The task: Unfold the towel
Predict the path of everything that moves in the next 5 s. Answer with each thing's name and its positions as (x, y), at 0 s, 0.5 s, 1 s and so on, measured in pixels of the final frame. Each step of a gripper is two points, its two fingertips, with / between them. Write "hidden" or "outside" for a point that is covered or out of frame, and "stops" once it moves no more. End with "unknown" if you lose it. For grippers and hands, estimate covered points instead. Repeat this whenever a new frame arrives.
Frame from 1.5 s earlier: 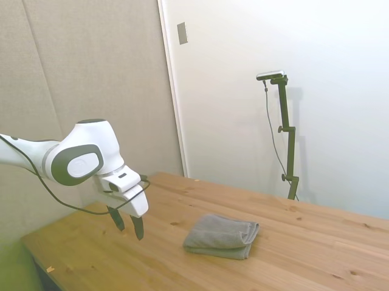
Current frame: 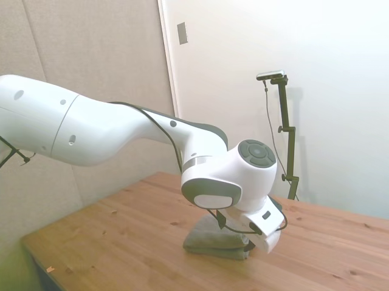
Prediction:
gray towel: (221, 236) (221, 236) (221, 236) (221, 236) (220, 233) (213, 226) (207, 226) (201, 227) (196, 228) (193, 229) (193, 229)
gripper: (246, 249)/(225, 228) (249, 251)/(227, 231) (246, 248)/(230, 234) (241, 243)/(236, 238) (220, 207)/(220, 207) (196, 187)/(195, 187) (178, 179)/(178, 179) (160, 183)/(160, 183) (152, 189)/(152, 189) (148, 192)/(142, 190) (164, 203)/(151, 200)

